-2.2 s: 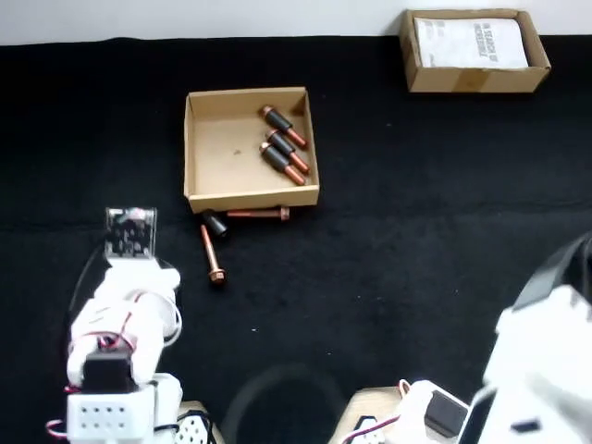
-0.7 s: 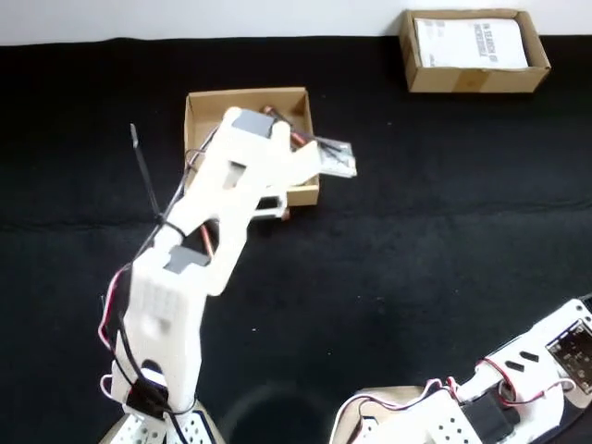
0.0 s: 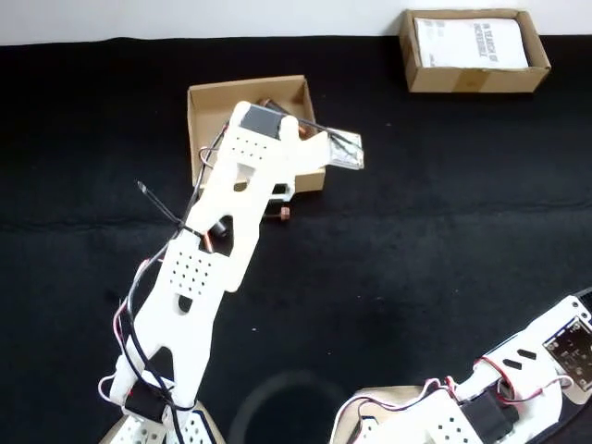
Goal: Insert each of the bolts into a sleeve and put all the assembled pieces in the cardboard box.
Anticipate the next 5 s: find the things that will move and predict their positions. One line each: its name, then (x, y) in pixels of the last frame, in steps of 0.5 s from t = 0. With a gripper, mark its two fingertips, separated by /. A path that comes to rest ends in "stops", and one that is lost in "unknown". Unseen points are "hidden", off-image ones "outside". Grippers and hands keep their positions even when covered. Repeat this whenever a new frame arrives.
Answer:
copper bolt: (260, 214) (261, 224) (261, 228) (261, 228) (261, 228) (259, 229) hidden (255, 155) (242, 211) (266, 192) (293, 191)
black sleeve: hidden hidden hidden hidden hidden hidden (529, 262) (400, 247) (332, 260) (320, 241) (318, 231)
left gripper: (256, 190)/(258, 212) (256, 192)/(260, 222) (255, 195)/(258, 229) (254, 199)/(254, 234) (255, 209)/(256, 238) (261, 221)/(263, 235) (271, 174)/(277, 181) (246, 164)/(257, 169) (233, 212)/(246, 217) (257, 183)/(276, 188) (284, 179)/(306, 186)
right gripper: outside outside outside outside outside (588, 274)/(590, 289) (517, 256)/(538, 269) (384, 246)/(412, 252) (318, 265)/(343, 261) (305, 244)/(330, 239) (303, 234)/(327, 228)

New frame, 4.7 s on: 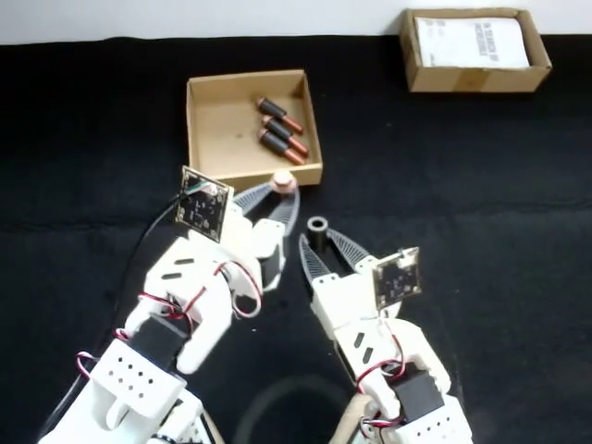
copper bolt: (283, 193) (299, 190) (313, 187) (317, 186) (322, 185) (323, 197) (325, 214) (334, 211) (314, 168) (294, 125) hidden
black sleeve: (317, 232) (318, 231) (318, 229) (320, 230) (321, 230) (322, 228) (326, 225) (333, 216) (314, 173) (296, 130) hidden
left gripper: (275, 183)/(296, 188) (290, 176)/(312, 184) (303, 171)/(326, 181) (308, 172)/(330, 181) (312, 172)/(334, 181) (313, 184)/(341, 197) (304, 199)/(344, 218) (262, 199)/(309, 225) (191, 223)/(222, 235) (120, 246)/(135, 244) (131, 262)/(145, 261)
right gripper: (302, 235)/(327, 229) (304, 233)/(327, 227) (305, 232)/(327, 225) (306, 232)/(329, 225) (308, 232)/(330, 225) (309, 232)/(332, 225) (312, 231)/(335, 223) (320, 219)/(343, 210) (303, 179)/(325, 169) (287, 138)/(307, 129) (250, 142)/(263, 129)

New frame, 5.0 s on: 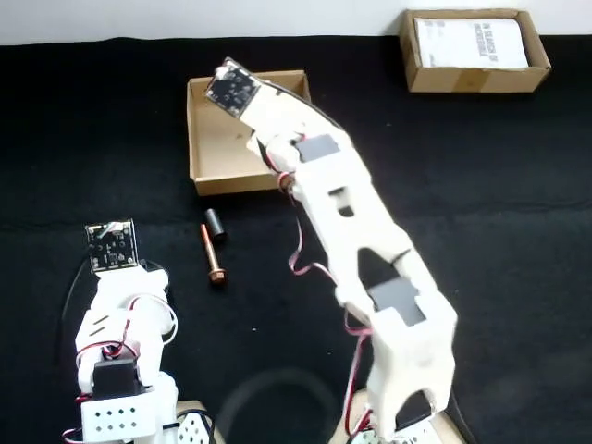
black sleeve: (215, 224) (215, 224) (215, 224) (215, 224) hidden hidden hidden hidden (395, 50) (452, 107) (537, 247)
left gripper: (131, 262)/(145, 261) (131, 262)/(145, 261) (131, 262)/(145, 261) (113, 265)/(126, 263) (91, 271)/(104, 268) (76, 279)/(89, 274) (67, 283)/(80, 277) (67, 283)/(80, 277) (79, 287)/(92, 283) (103, 290)/(116, 289) (159, 296)/(172, 298)
right gripper: (250, 142)/(263, 129) (252, 160)/(263, 146) (248, 164)/(264, 147) (229, 160)/(253, 146) (215, 179)/(240, 166) (207, 210)/(230, 199) (204, 228)/(224, 219) (225, 190)/(241, 183) (327, 100)/(347, 97) (438, 110)/(464, 113) (525, 242)/(548, 258)

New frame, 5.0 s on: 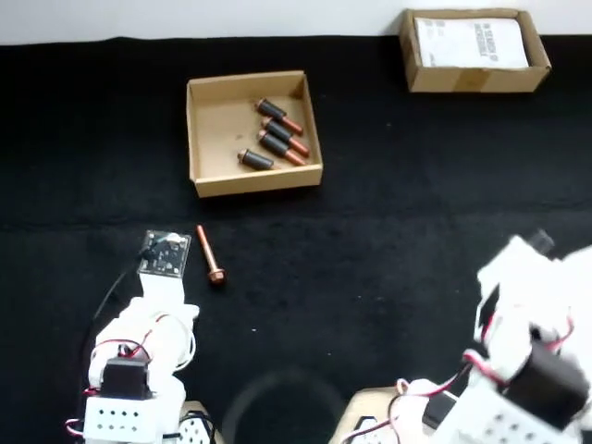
copper bolt: (210, 255) (210, 255) (210, 255) (223, 250) (239, 232) (255, 210) (265, 197) stops
black sleeve: (537, 247) (546, 286) (556, 304) (568, 306) (569, 311) (569, 317) (569, 320) (571, 319) hidden hidden hidden
left gripper: (159, 296)/(172, 298) (159, 299)/(175, 302) (167, 273)/(191, 282) (190, 235)/(219, 247) (209, 211)/(235, 230) (227, 192)/(248, 219) (240, 180)/(254, 211) (246, 180)/(251, 208) (249, 173)/(251, 198) (244, 169)/(246, 194) (245, 176)/(248, 201)
right gripper: (525, 242)/(548, 258) (533, 277)/(553, 294) (544, 294)/(562, 310) (556, 295)/(573, 313) (559, 299)/(575, 318) (559, 305)/(575, 323) (561, 308)/(577, 325) (565, 305)/(580, 323) (569, 303)/(583, 322) stops

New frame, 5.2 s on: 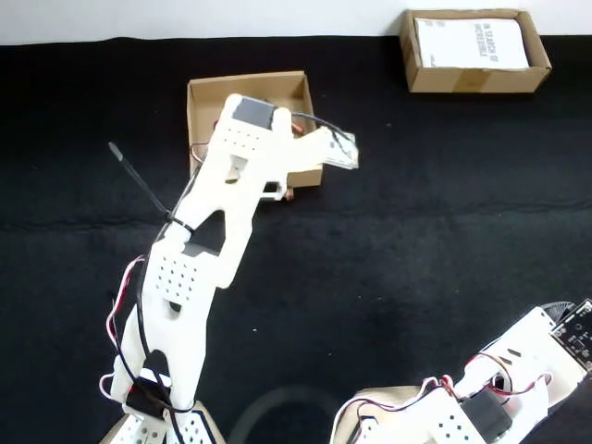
shallow cardboard box: (254, 132) (254, 132) (254, 132) (254, 131) (253, 129) (251, 121) (249, 118) (248, 115) (247, 111) stops
copper bolt: (265, 197) hidden hidden hidden hidden hidden (265, 189) (265, 187) (267, 185) (266, 184) (265, 180)
copper bolt in black sleeve: (279, 116) (279, 116) (279, 115) (279, 114) (279, 112) (275, 106) (272, 106) (267, 108) (265, 105) stops
copper bolt in black sleeve: hidden (285, 136) hidden hidden hidden hidden (278, 123) hidden hidden (268, 120) hidden
left gripper: (249, 179)/(252, 205) (255, 189)/(257, 213) (258, 189)/(260, 213) (260, 189)/(263, 213) (264, 187)/(266, 211) (259, 178)/(264, 202) (259, 174)/(264, 200) (256, 173)/(260, 196) (251, 170)/(254, 192) (241, 169)/(245, 190) (249, 169)/(253, 185)
right gripper: (570, 302)/(584, 322) (570, 302)/(584, 322) (569, 301)/(583, 321) (568, 300)/(583, 320) (568, 300)/(583, 319) (566, 299)/(582, 318) (564, 297)/(580, 316) (563, 297)/(579, 315) (563, 297)/(579, 315) (563, 297)/(579, 315) (557, 295)/(574, 313)

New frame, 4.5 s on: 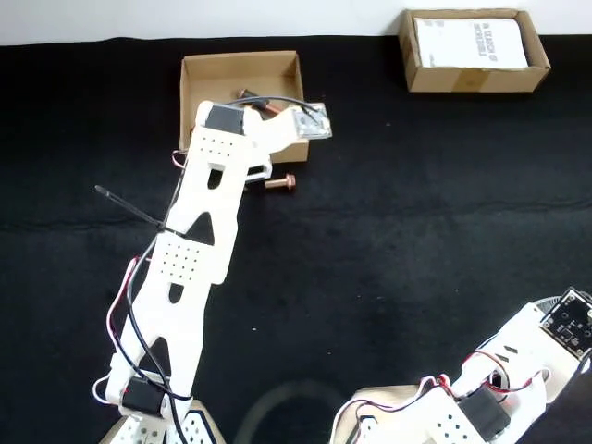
copper bolt: (266, 184) (265, 180) (263, 176) (262, 173) hidden (228, 57) (191, 94) (219, 131) (282, 150) (321, 169) (325, 182)
black sleeve: hidden hidden hidden hidden (475, 256) (420, 236) (379, 236) (334, 245) stops
left gripper: (241, 169)/(245, 190) (249, 169)/(253, 185) (256, 168)/(261, 180) (254, 152)/(261, 160) (229, 91)/(243, 95) (219, 65)/(237, 67) (181, 89)/(206, 95) (212, 132)/(234, 134) (276, 151)/(295, 154) (314, 168)/(333, 172) (317, 178)/(336, 185)
right gripper: (563, 297)/(579, 315) (557, 295)/(574, 313) (551, 294)/(568, 311) (530, 284)/(550, 300) (460, 251)/(486, 263) (405, 235)/(432, 241) (364, 234)/(390, 236) (321, 247)/(345, 241) (316, 248)/(340, 241) stops

